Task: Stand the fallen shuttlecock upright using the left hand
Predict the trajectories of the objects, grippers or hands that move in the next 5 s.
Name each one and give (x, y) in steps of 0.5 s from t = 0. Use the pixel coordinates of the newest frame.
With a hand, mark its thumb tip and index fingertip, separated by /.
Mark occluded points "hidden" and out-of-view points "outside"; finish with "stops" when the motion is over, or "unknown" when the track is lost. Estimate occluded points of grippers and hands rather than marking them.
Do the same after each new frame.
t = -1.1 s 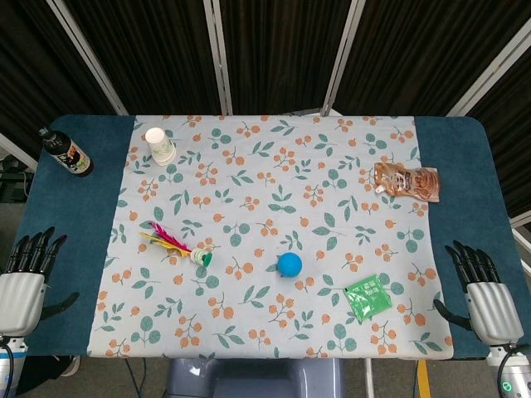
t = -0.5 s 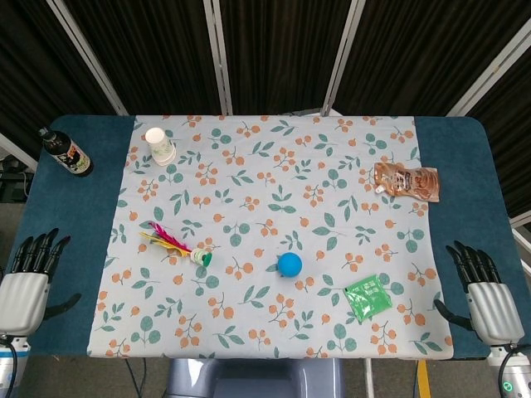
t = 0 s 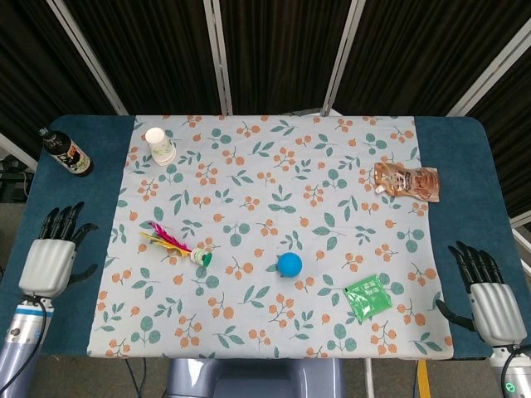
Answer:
colorful feather shuttlecock: (179, 246) (179, 246) (179, 246) (179, 246) (179, 246) (179, 246) (179, 245) (184, 243) (192, 238) (198, 231) (211, 234)
left robot hand: (96, 265)/(97, 227) (120, 243)/(121, 227) (131, 240)/(134, 228) (139, 240)/(142, 230) (146, 238)/(147, 232) (148, 237)/(149, 232) (148, 235)/(150, 230) (155, 230)/(157, 224) (172, 219)/(176, 213) (192, 216)/(197, 209) (205, 221)/(210, 214)

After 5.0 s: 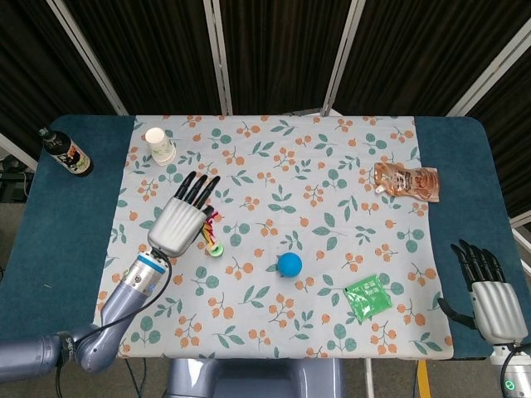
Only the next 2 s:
colorful feather shuttlecock: (211, 234) (217, 237) (223, 239) (226, 245) (226, 245)
left robot hand: (205, 221)/(210, 214) (213, 226)/(218, 221) (214, 232)/(225, 214) (195, 242)/(210, 203) (124, 274)/(125, 219)

